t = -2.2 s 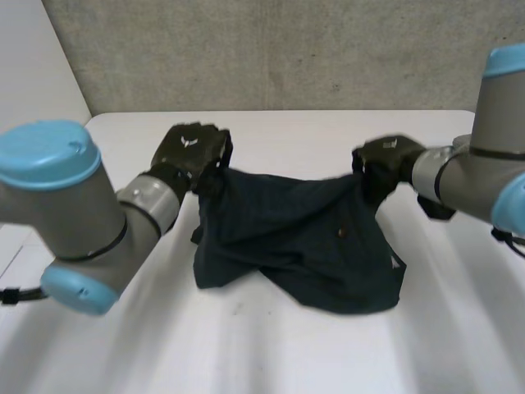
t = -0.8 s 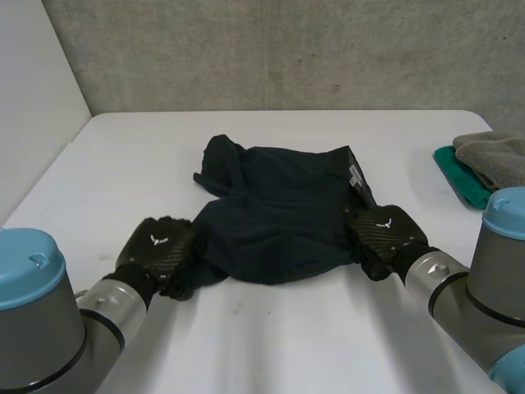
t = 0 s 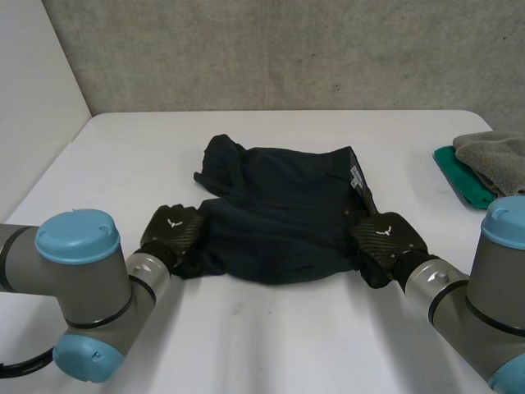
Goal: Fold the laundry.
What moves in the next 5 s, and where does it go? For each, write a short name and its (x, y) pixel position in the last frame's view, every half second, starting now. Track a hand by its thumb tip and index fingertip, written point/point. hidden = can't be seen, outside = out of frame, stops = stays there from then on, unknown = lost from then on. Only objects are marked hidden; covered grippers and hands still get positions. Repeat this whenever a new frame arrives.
dark navy shorts: (277, 213) (276, 177) (283, 166) (269, 148) (274, 183) (281, 222) (281, 222) (281, 226) (286, 242) (290, 258) (296, 264)
left robot hand: (195, 261)/(205, 231) (175, 145)/(187, 117) (185, 103)/(195, 82) (187, 120)/(199, 94) (178, 187)/(189, 158) (169, 257)/(179, 227) (172, 286)/(183, 255) (176, 292)/(188, 261) (173, 309)/(186, 277) (169, 325)/(184, 293) (178, 309)/(193, 279)
right robot hand: (362, 265)/(349, 238) (391, 149)/(377, 125) (386, 105)/(373, 86) (381, 122)/(369, 100) (380, 204)/(367, 179) (380, 282)/(365, 255) (379, 281)/(364, 254) (382, 287)/(367, 260) (392, 305)/(376, 277) (402, 322)/(385, 294) (412, 315)/(395, 288)

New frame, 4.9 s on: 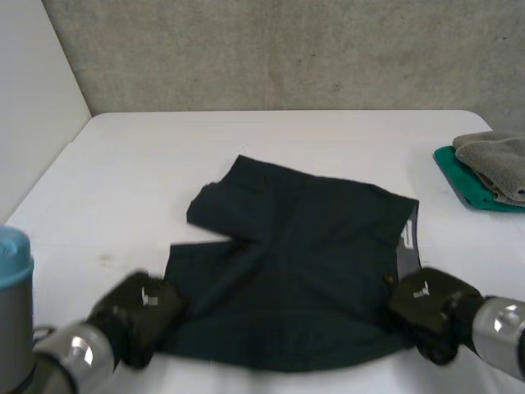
dark navy shorts: (294, 271) (305, 237) (309, 230) (312, 223) (312, 221) (308, 229) (304, 236) (305, 242) (304, 239) (301, 230) (321, 208)
left robot hand: (166, 338)/(182, 306) (230, 190)/(235, 171) (228, 195)/(239, 160) (226, 199)/(243, 150) (226, 201)/(248, 146) (240, 199)/(268, 143) (253, 197)/(288, 139) (266, 266)/(285, 210) (265, 203)/(307, 123) (267, 195)/(317, 107) (270, 202)/(322, 113)
right robot hand: (410, 336)/(392, 308) (418, 231)/(407, 208) (418, 242)/(406, 215) (418, 253)/(405, 223) (415, 244)/(402, 210) (379, 227)/(364, 175) (342, 210)/(327, 139) (344, 256)/(329, 200) (353, 261)/(333, 190) (340, 247)/(323, 193) (349, 215)/(335, 182)

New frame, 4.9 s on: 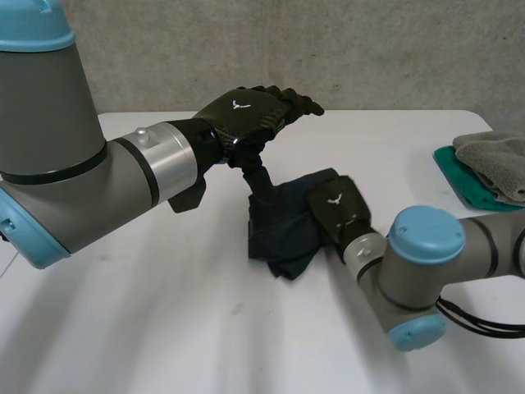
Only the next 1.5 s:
dark navy shorts: (299, 222) (410, 151) (493, 99) (504, 150)
left robot hand: (270, 201)/(322, 112) (272, 205)/(324, 115) (276, 206)/(328, 115) (281, 209)/(332, 117)
right robot hand: (325, 234)/(312, 199) (420, 160)/(405, 131) outside outside

